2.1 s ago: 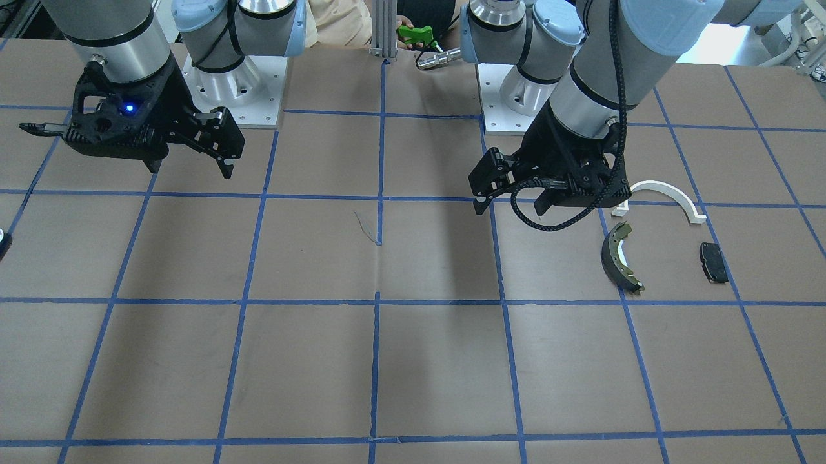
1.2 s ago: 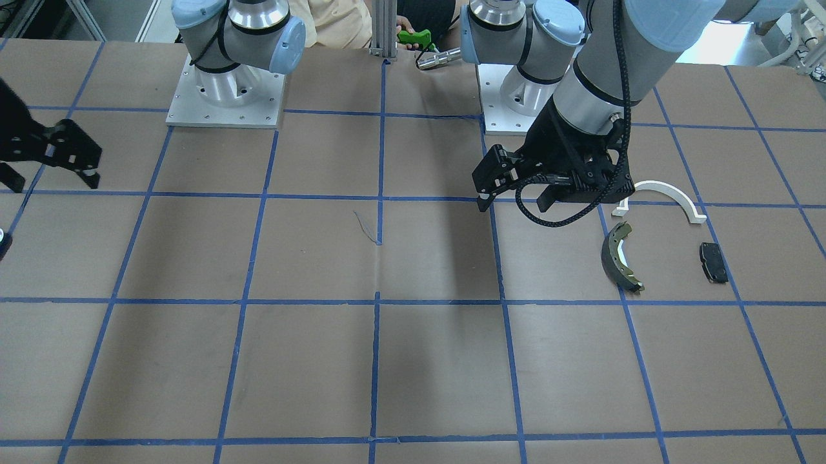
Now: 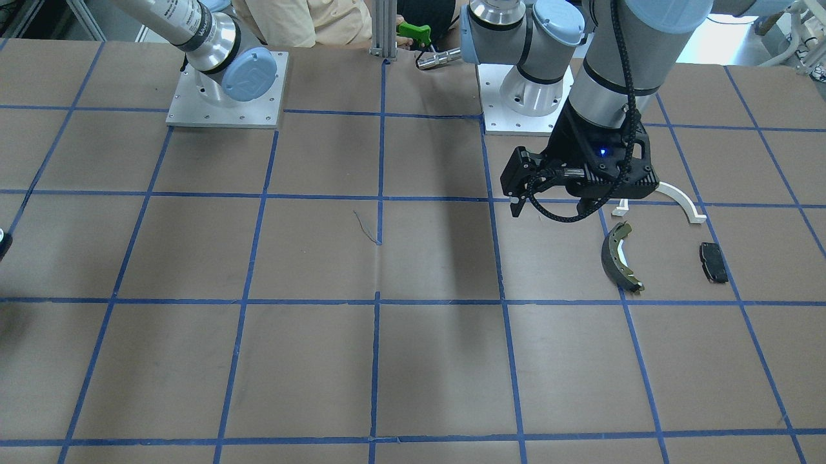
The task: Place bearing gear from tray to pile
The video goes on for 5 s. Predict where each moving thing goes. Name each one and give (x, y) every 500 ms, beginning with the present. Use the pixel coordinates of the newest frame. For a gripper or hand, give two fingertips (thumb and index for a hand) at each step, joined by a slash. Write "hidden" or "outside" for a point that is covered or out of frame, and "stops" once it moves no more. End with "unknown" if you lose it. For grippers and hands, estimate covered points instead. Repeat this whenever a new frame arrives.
robot's left gripper: (581, 215)/(518, 215) (581, 213)/(519, 213) (591, 197)/(529, 200) (592, 197)/(530, 200) (581, 200)/(520, 201) stops
robot's right gripper: outside outside outside outside outside outside outside outside (179, 293)/(171, 293) (337, 279)/(330, 278) (408, 267)/(401, 266)

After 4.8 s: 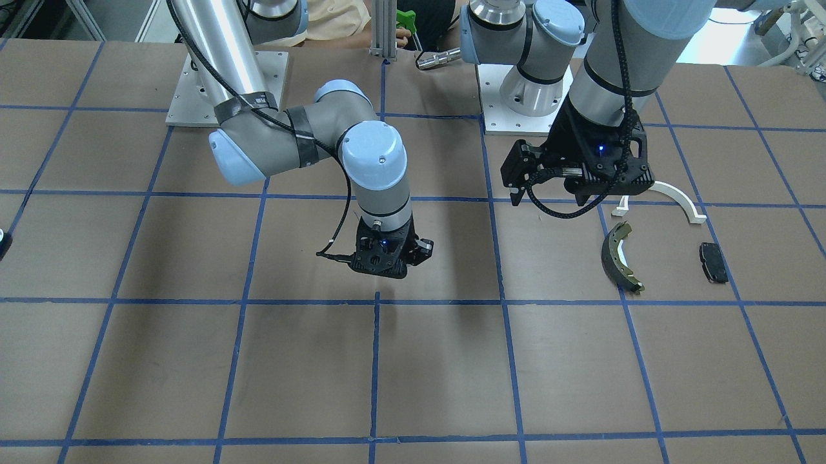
robot's right gripper: (399, 268)/(392, 267) (412, 268)/(396, 267) (350, 300)/(301, 306) (174, 324)/(114, 337) (3, 287)/outside outside outside outside outside outside outside

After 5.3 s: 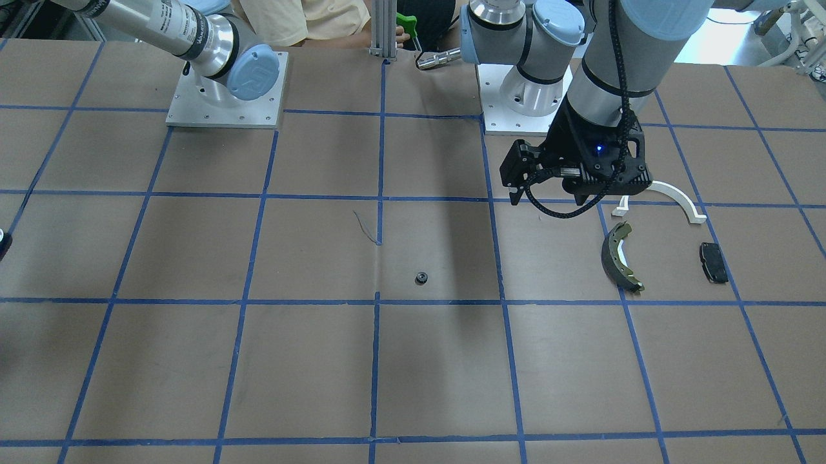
robot's right gripper: outside outside (145, 357)/(136, 359) (306, 320)/(298, 320) (388, 281)/(381, 279) (400, 276)/(387, 274) (363, 292)/(316, 286) (239, 257)/(174, 252) (230, 198)/(161, 196) (230, 179)/(161, 180) (230, 175)/(161, 177)

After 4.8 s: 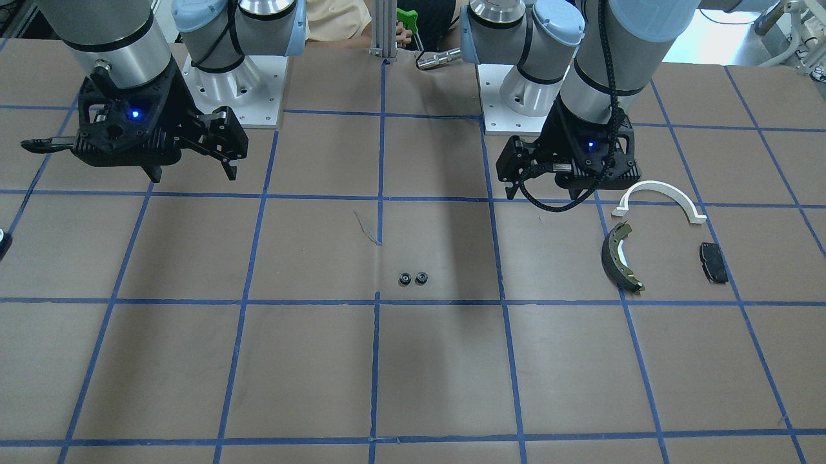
robot's left gripper: (571, 195)/(512, 196) (571, 195)/(512, 196) (571, 195)/(513, 196) (571, 195)/(513, 196) (571, 195)/(513, 196) (571, 195)/(513, 196) (571, 195)/(513, 196) (572, 196)/(513, 196) (565, 198)/(507, 200) (499, 211)/(447, 218) (454, 231)/(414, 248)

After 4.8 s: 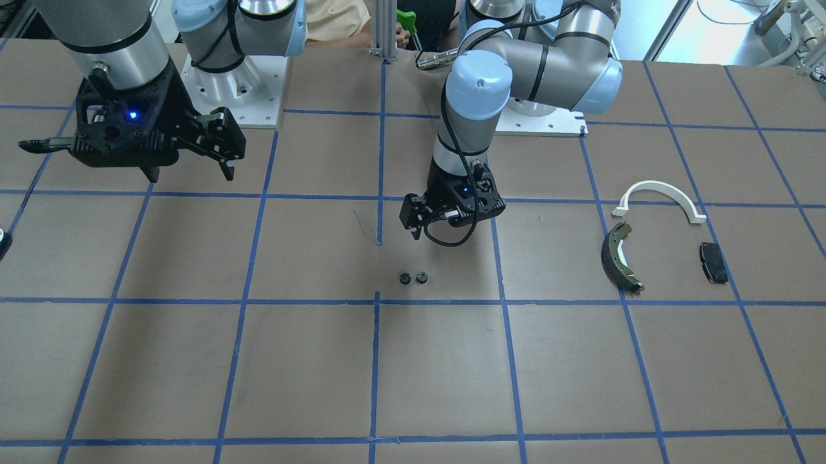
robot's left gripper: (461, 226)/(418, 239) (440, 239)/(407, 263) (434, 255)/(404, 282) (431, 270)/(401, 298) (423, 258)/(395, 289) (412, 257)/(389, 289) (412, 268)/(392, 296) (414, 279)/(400, 297) (411, 286)/(405, 295) (432, 289)/(424, 298) (518, 270)/(508, 278)

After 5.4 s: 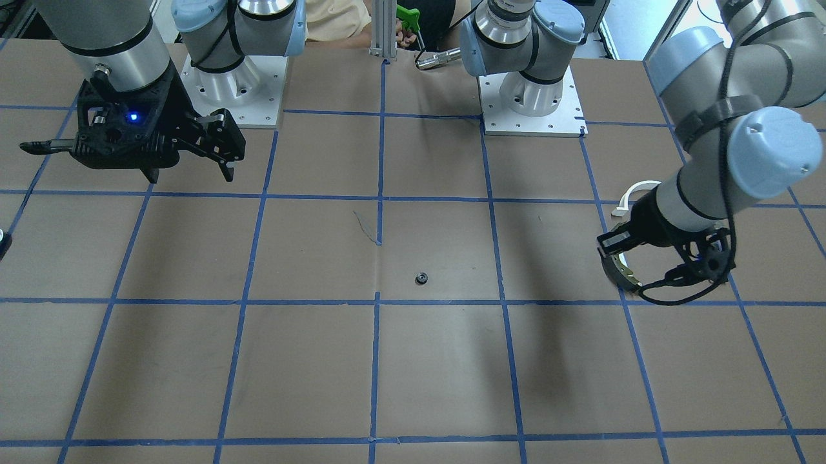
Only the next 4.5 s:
human hand: (416, 36)/(409, 44) (415, 36)/(409, 44) (415, 36)/(408, 44) (414, 32)/(407, 40) (413, 20)/(411, 33) (412, 9)/(419, 27) outside outside outside outside
robot's left gripper: (618, 249)/(606, 254) (696, 245)/(685, 247) (675, 248)/(663, 250) (671, 243)/(630, 250) (552, 259)/(508, 270) (476, 279)/(433, 289) (451, 278)/(409, 287) (440, 282)/(416, 287) (449, 287)/(435, 291) (549, 277)/(534, 280)

